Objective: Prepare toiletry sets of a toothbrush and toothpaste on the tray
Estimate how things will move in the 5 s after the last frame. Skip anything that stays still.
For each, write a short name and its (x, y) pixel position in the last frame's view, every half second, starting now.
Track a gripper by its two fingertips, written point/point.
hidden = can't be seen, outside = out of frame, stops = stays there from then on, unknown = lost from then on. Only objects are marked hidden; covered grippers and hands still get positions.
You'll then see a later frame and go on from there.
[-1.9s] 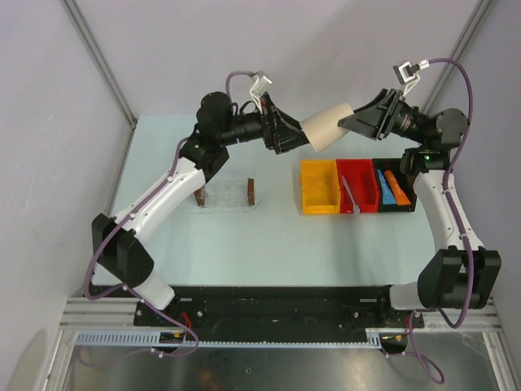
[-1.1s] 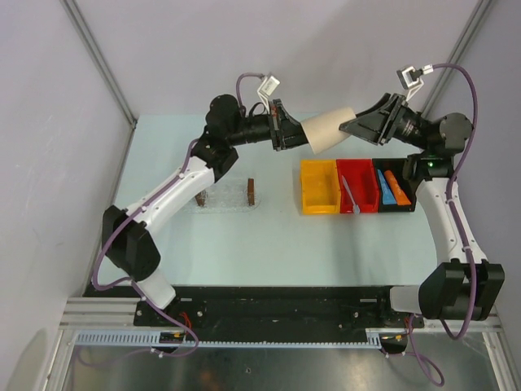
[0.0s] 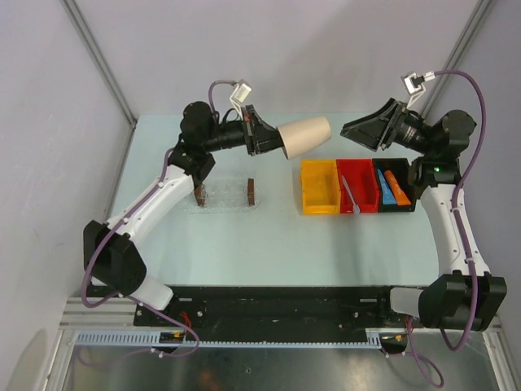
beige cup: (304, 137) (260, 147) (216, 157) (187, 166) (181, 174) (176, 181) (174, 184) (177, 185) (178, 186) stops
robot's left gripper: (290, 139)/(290, 139) (230, 133)/(230, 133) (194, 154)/(194, 154) (164, 170)/(164, 170) (160, 179)/(160, 179) (161, 183)/(161, 183) (163, 184)/(163, 184) (167, 183)/(167, 183) (169, 183)/(169, 183) (170, 187)/(170, 187) (168, 188)/(168, 188)
robot's right gripper: (342, 129)/(345, 124) (347, 135)/(356, 130) (342, 143)/(355, 138) (339, 153)/(353, 146) (336, 159)/(351, 151) (335, 162)/(350, 154) (334, 164)/(349, 156) stops

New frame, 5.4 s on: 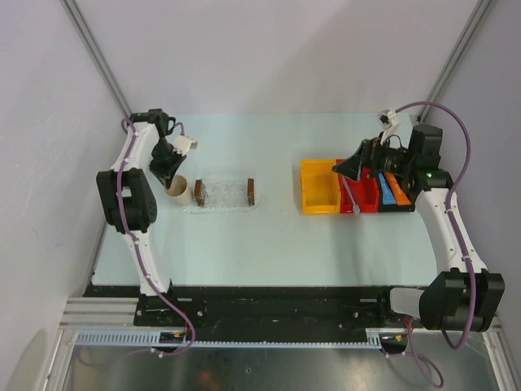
robot's left gripper: (169, 187)/(169, 187) (169, 188)/(169, 188) (169, 188)/(171, 190) (168, 185)/(172, 187) (170, 182)/(173, 184) (174, 183)/(174, 183) (174, 182)/(174, 182) (172, 179)/(175, 181) (172, 178)/(176, 181) (169, 164)/(177, 170) (180, 151)/(189, 157)
robot's right gripper: (334, 167)/(348, 160) (334, 167)/(348, 160) (334, 168)/(348, 161) (334, 168)/(349, 161) (335, 168)/(349, 161) (335, 168)/(349, 161) (335, 168)/(350, 161) (335, 168)/(350, 161) (336, 167)/(352, 160) (341, 167)/(360, 161) (348, 181)/(366, 177)

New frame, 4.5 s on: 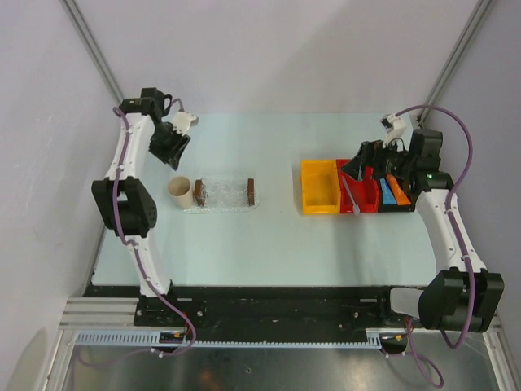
robot's left gripper: (169, 163)/(177, 168) (181, 150)/(190, 157) (185, 159)/(194, 166) (187, 166)/(195, 172) (188, 167)/(197, 173) (189, 168)/(197, 175) (189, 170)/(198, 176) (190, 174)/(198, 180) stops
robot's right gripper: (342, 167)/(361, 162) (349, 183)/(366, 178) (354, 193)/(368, 190) (348, 200)/(361, 195) (349, 202)/(359, 198) (348, 198)/(363, 193) (367, 177)/(384, 174) (387, 179)/(403, 178) (390, 186)/(405, 185) (392, 189)/(406, 188) (392, 190)/(406, 189)

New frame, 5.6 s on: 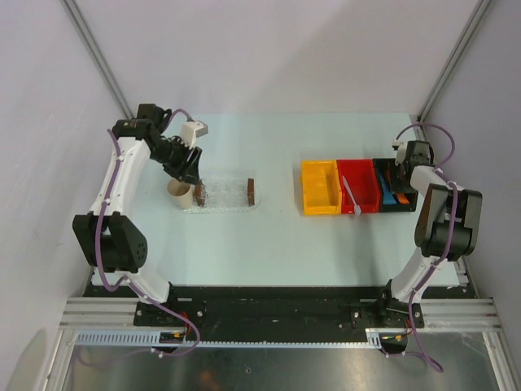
orange toothpaste tube: (396, 188) (380, 178) (361, 166) (342, 154) (321, 165) (314, 177) (314, 185) (314, 189) (315, 193) (315, 199) (303, 181)
robot's left gripper: (192, 177)/(200, 183) (192, 177)/(200, 183) (198, 176)/(205, 182) (244, 158)/(249, 168) (282, 148)/(285, 167) (292, 167)/(290, 186) (302, 164)/(299, 183) (307, 167)/(303, 184) (306, 174)/(304, 183) (299, 186)/(298, 195) (282, 173)/(283, 183)
robot's right gripper: (394, 191)/(402, 191) (394, 189)/(400, 189) (399, 179)/(404, 179) (353, 164)/(356, 162) (329, 175)/(331, 173) (320, 185)/(321, 183) (317, 188)/(318, 186) (316, 189)/(317, 187) (316, 190)/(317, 188) (324, 186)/(331, 176) (334, 179)/(343, 169)

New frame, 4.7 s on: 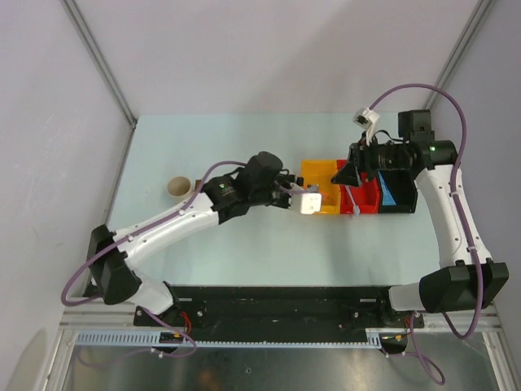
orange toothpaste tube: (312, 191) (296, 174) (290, 165) (293, 158) (296, 150) (298, 143) (299, 144) (301, 145) (301, 158) (295, 179) (289, 189)
robot's left gripper: (292, 181)/(292, 191) (277, 172)/(279, 182) (278, 171)/(280, 179) (284, 169)/(285, 177) (288, 160)/(289, 168) (292, 159)/(293, 166) (296, 161)/(298, 168) (297, 160)/(299, 167) (286, 151)/(290, 172) (289, 143)/(289, 169) (297, 156)/(295, 177)
robot's right gripper: (331, 180)/(340, 171) (332, 180)/(342, 168) (322, 184)/(331, 167) (315, 172)/(324, 154) (310, 167)/(316, 147) (300, 160)/(306, 141) (293, 154)/(297, 143) (294, 150)/(295, 147) (302, 158)/(304, 155) (294, 185)/(294, 182) (286, 191)/(287, 188)

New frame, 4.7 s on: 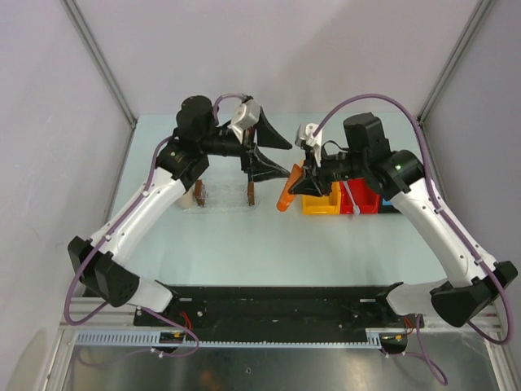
orange toothpaste tube: (290, 188) (289, 190) (292, 190) (294, 189) (284, 180) (255, 164) (237, 164) (228, 162) (224, 164) (223, 167) (221, 171)
robot's left gripper: (293, 149)/(291, 174) (299, 164)/(296, 181) (300, 174)/(299, 177) (301, 177)/(301, 177) (288, 165)/(288, 165) (254, 148)/(254, 148) (233, 152)/(233, 152) (220, 151)/(220, 151) (211, 154)/(211, 154) (213, 159)/(213, 159) (213, 161)/(213, 161)
robot's right gripper: (289, 190)/(289, 186) (287, 191)/(288, 188) (290, 192)/(290, 188) (289, 191)/(292, 180) (291, 185)/(300, 164) (298, 184)/(310, 162) (306, 178)/(318, 159) stops

